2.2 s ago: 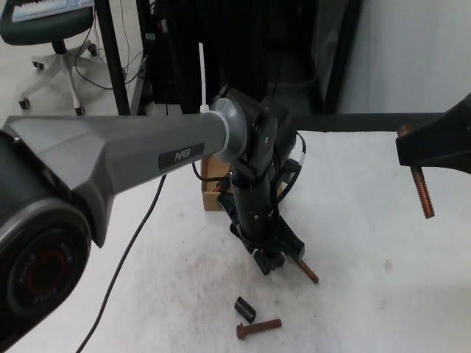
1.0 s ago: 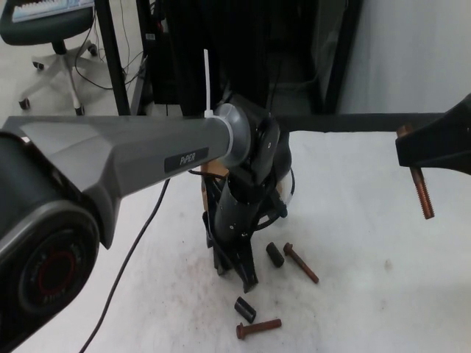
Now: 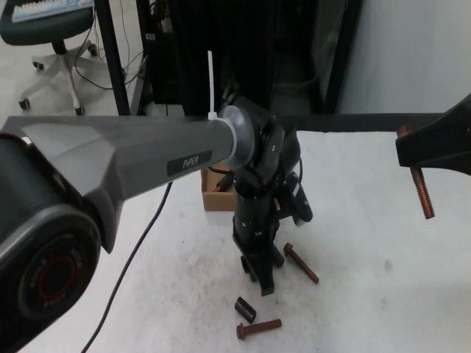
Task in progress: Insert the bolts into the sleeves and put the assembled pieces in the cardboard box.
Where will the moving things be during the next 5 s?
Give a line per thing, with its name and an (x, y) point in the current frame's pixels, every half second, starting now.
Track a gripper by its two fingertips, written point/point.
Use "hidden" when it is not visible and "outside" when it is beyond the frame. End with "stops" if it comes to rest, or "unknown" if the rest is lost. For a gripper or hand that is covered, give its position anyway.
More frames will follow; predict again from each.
black sleeve: (248, 263) (254, 262) (253, 267) (253, 268) (256, 267) (265, 265) (266, 265) (253, 267) (237, 269) (221, 272) (215, 276)
left gripper: (250, 254)/(255, 280) (253, 256)/(263, 280) (247, 256)/(260, 279) (240, 268)/(260, 289) (243, 273)/(269, 279) (255, 263)/(282, 255) (250, 269)/(275, 265) (241, 267)/(260, 270) (231, 263)/(243, 275) (221, 258)/(226, 279) (216, 261)/(220, 284)

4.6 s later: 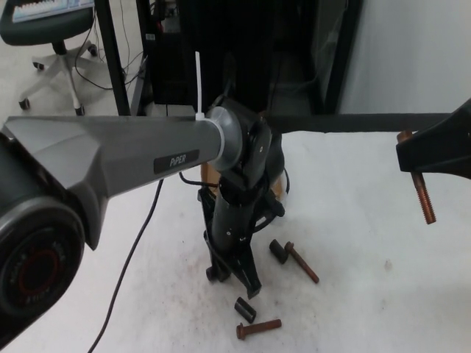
rusty bolt: (418, 176) (418, 176) (418, 176) (418, 176) (418, 176) (418, 176) (418, 176) (418, 176) (418, 177) (416, 182) (413, 190)
black sleeve: (218, 272) (214, 277) (210, 282) (207, 288) (219, 295) (226, 299) stops
left gripper: (219, 257)/(223, 280) (216, 262)/(220, 286) (212, 267)/(216, 291) (208, 271)/(213, 296) (215, 282)/(225, 303) (214, 287)/(228, 308) (206, 284)/(221, 310) (212, 282)/(223, 307) (210, 288)/(219, 311) (211, 293)/(218, 314) (214, 293)/(221, 314)
right gripper: (408, 140)/(400, 158) (408, 140)/(400, 158) (408, 140)/(400, 158) (408, 140)/(400, 158) (408, 140)/(400, 158) (408, 140)/(400, 158) (408, 140)/(400, 158) (408, 140)/(400, 158) (408, 140)/(400, 159) (407, 145)/(398, 164) (404, 153)/(395, 172)

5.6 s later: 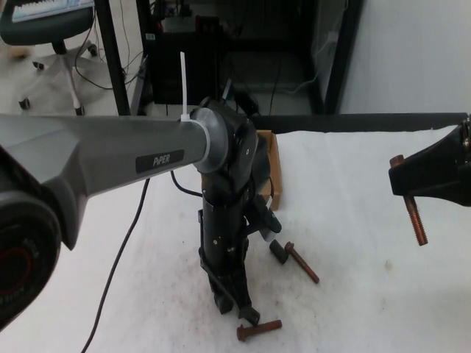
rusty bolt: (410, 200) (410, 200) (408, 187) (402, 148) (341, 127) (280, 111) (240, 120) (218, 149) (220, 152) (223, 149) (224, 153)
black sleeve: (224, 299) (224, 299) (236, 255) (229, 197) (228, 206) (230, 227) (230, 233) (229, 228) (227, 217) (220, 211) (219, 212)
left gripper: (219, 293)/(224, 313) (220, 299)/(225, 314) (234, 258)/(243, 272) (226, 193)/(233, 208) (229, 200)/(235, 219) (232, 220)/(239, 243) (232, 227)/(239, 250) (231, 222)/(238, 246) (229, 212)/(237, 235) (222, 206)/(230, 230) (220, 206)/(228, 231)
right gripper: (401, 163)/(392, 182) (401, 163)/(392, 182) (400, 151)/(390, 168) (396, 115)/(387, 131) (341, 94)/(331, 109) (283, 76)/(273, 94) (244, 81)/(231, 104) (221, 108)/(207, 137) (222, 112)/(208, 140) (225, 110)/(211, 137) (225, 114)/(212, 141)

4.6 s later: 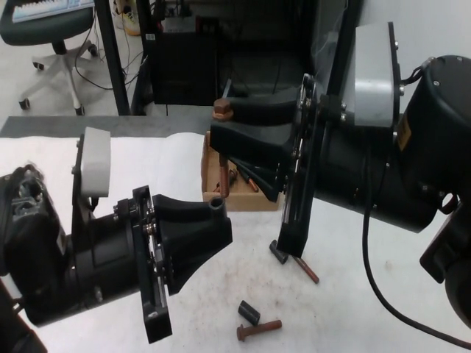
rusty bolt: (224, 148) (224, 154) (218, 165) (215, 171) (215, 182) (215, 192) (217, 209) (216, 214) (211, 178) (225, 144) (241, 135)
black sleeve: (219, 210) (219, 213) (220, 217) (222, 221) (220, 219) (219, 218) (219, 215) (216, 201) (212, 169) (227, 136) (242, 128)
left gripper: (220, 205)/(228, 229) (220, 207)/(228, 231) (222, 210)/(229, 235) (223, 215)/(230, 240) (222, 213)/(229, 238) (221, 211)/(228, 236) (220, 208)/(228, 233) (218, 193)/(225, 216) (214, 160)/(220, 178) (228, 127)/(233, 143) (245, 118)/(246, 134)
right gripper: (226, 109)/(212, 136) (225, 115)/(212, 142) (220, 125)/(206, 151) (217, 130)/(202, 155) (216, 143)/(202, 168) (216, 152)/(202, 181) (216, 150)/(201, 186) (231, 138)/(217, 169) (267, 119)/(258, 136) (315, 159)/(310, 171) (341, 206)/(339, 220)

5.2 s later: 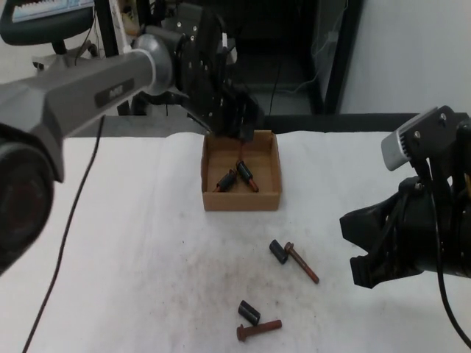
rusty bolt: (244, 138) (241, 151) (240, 164) (240, 177) stops
black sleeve: (245, 130) (243, 144) (241, 161) (239, 179) stops
left gripper: (250, 120)/(248, 136) (255, 134)/(246, 151) (256, 126)/(243, 143) (254, 104)/(240, 121) (172, 212)/(165, 226) (116, 196)/(121, 208) (116, 222)/(123, 235) (116, 222)/(123, 235) (118, 232)/(124, 246) stops
right gripper: (344, 217)/(343, 231) (344, 217)/(343, 231) (346, 222)/(344, 236) (348, 231)/(347, 246) (332, 234)/(330, 247) (324, 224)/(324, 238) (302, 229)/(297, 243) (309, 245)/(291, 257) (310, 248)/(290, 260) (307, 251)/(288, 263) (308, 252)/(289, 263)

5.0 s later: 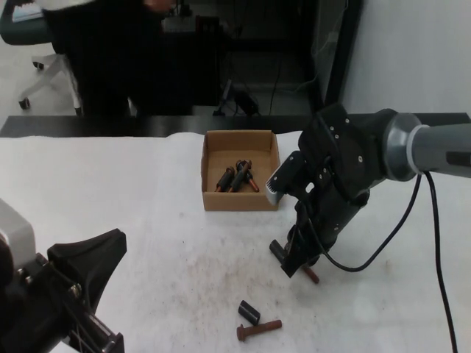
rusty bolt: (302, 263) (302, 263) (301, 263) (303, 262) (334, 232) (353, 197) (369, 199) (393, 195) (411, 195) (410, 209) (408, 220)
left gripper: (118, 232)/(124, 246) (118, 232)/(124, 246) (118, 232)/(124, 246) (119, 233)/(125, 246) (157, 217)/(162, 233) (239, 209)/(239, 225) (289, 219)/(287, 233) (281, 232)/(288, 246) (274, 243)/(289, 258) (271, 247)/(287, 263) (269, 250)/(286, 266)
right gripper: (308, 252)/(289, 263) (307, 254)/(289, 264) (302, 254)/(291, 263) (302, 254)/(294, 262) (329, 217)/(321, 226) (345, 176)/(337, 188) (361, 177)/(352, 189) (384, 171)/(376, 185) (403, 170)/(395, 184) (402, 184)/(393, 198) (400, 196)/(392, 210)

